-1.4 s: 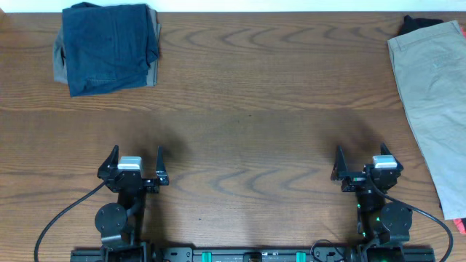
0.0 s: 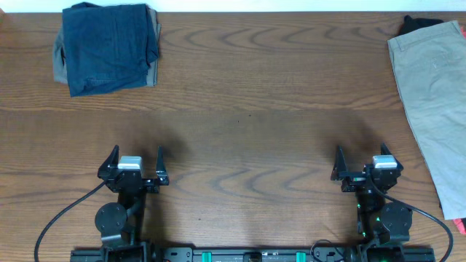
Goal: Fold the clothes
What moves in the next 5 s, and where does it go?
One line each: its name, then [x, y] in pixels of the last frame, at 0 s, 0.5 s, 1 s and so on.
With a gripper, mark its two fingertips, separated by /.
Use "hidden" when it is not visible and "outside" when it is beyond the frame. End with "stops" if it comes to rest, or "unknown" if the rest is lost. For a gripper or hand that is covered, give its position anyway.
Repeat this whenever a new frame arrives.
robot's right gripper: [339, 146]/[380, 144] [339, 146]/[380, 144] [339, 146]/[380, 144] [338, 146]/[378, 144] [317, 156]/[335, 146] [331, 142]/[357, 125] [346, 56]/[389, 57] [380, 49]/[421, 48] [393, 59]/[430, 58] [389, 68]/[423, 63] [403, 70]/[420, 69]

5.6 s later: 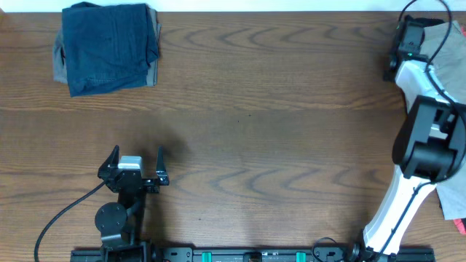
khaki shorts: [441, 113] [442, 112] [412, 108] [398, 107] [372, 110] [301, 126] [253, 139] [249, 142] stops
black garment with white logo: [448, 98] [445, 99] [409, 103] [390, 102] [390, 102] [390, 102] [390, 102] [390, 102] [390, 102] [390, 102] [395, 105]
red shirt with white lettering: [460, 127] [458, 127] [424, 115] [406, 111] [406, 111] [406, 111] [406, 111] [406, 111] [406, 111] [406, 111] [411, 114]
robot's right gripper: [416, 65]/[416, 65] [408, 60]/[408, 60] [330, 62]/[330, 62] [350, 50]/[350, 50] [315, 44]/[315, 44] [216, 108]/[216, 108] [178, 153]/[196, 140] [273, 65]/[307, 62] [342, 65]/[342, 65] [343, 69]/[343, 69] [361, 71]/[361, 71]

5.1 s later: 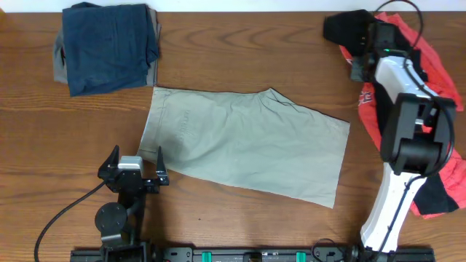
black garment with white logo: [396, 106] [414, 109] [431, 113] [431, 113] [431, 113] [431, 113] [432, 112] [435, 108] stops
red shirt with white lettering: [412, 115] [424, 120] [436, 125] [436, 125] [436, 125] [436, 125] [437, 124] [438, 119] stops
robot's right gripper: [372, 73]/[372, 73] [423, 93]/[426, 93] [422, 75]/[423, 75] [407, 105]/[407, 105] [411, 115]/[412, 116] [399, 159]/[399, 159] [402, 170]/[402, 170] [421, 178]/[421, 178] [438, 171]/[438, 171] [364, 136]/[390, 156] [331, 155]/[355, 168]

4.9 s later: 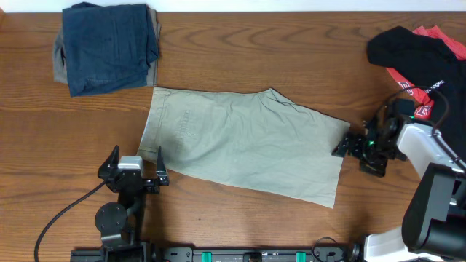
khaki shorts: [249, 142] [249, 142] [248, 140] [248, 140] [248, 141] [252, 141] [268, 141] [285, 141] [292, 140] stops
robot's right gripper: [334, 153]/[359, 167] [339, 167]/[339, 167] [338, 163]/[339, 164] [327, 151]/[345, 161] [323, 152]/[340, 159] [335, 160]/[335, 160] [367, 161]/[367, 161] [378, 127]/[392, 134] [362, 119]/[396, 136] [408, 88]/[444, 109] [414, 90]/[449, 111]

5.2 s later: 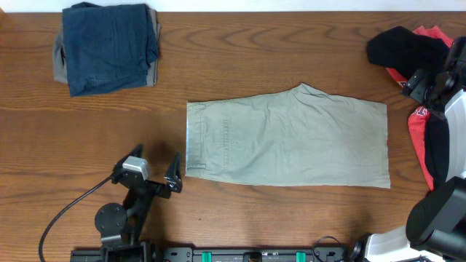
khaki shorts: [292, 140] [292, 140] [292, 140] [292, 140] [292, 140] [292, 140] [294, 140] [276, 145] [263, 147] [264, 145] [265, 143]
robot's left gripper: [144, 145]/[179, 153] [160, 138]/[191, 158] [150, 130]/[183, 130] [163, 120]/[193, 117] [171, 132]/[200, 127] [183, 136]/[208, 131] [202, 139]/[206, 138] [185, 153]/[186, 153] [148, 129]/[149, 128] [181, 106]/[182, 106] [237, 108]/[238, 109]

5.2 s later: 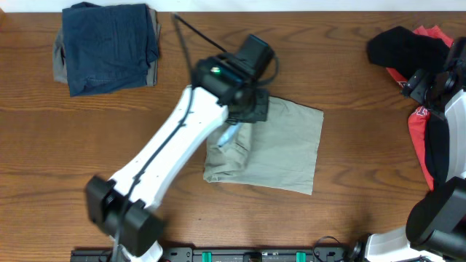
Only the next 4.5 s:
khaki shorts: [265, 143] [271, 144] [277, 146] [286, 148] stops
robot's left gripper: [255, 113]/[256, 113] [284, 129]/[285, 129] [300, 136]/[301, 136] [314, 145]/[320, 146] [301, 149]/[315, 152] [285, 148]/[286, 148] [306, 187]/[307, 188] [317, 192]/[318, 192] [317, 200]/[318, 200] [303, 187]/[308, 189]

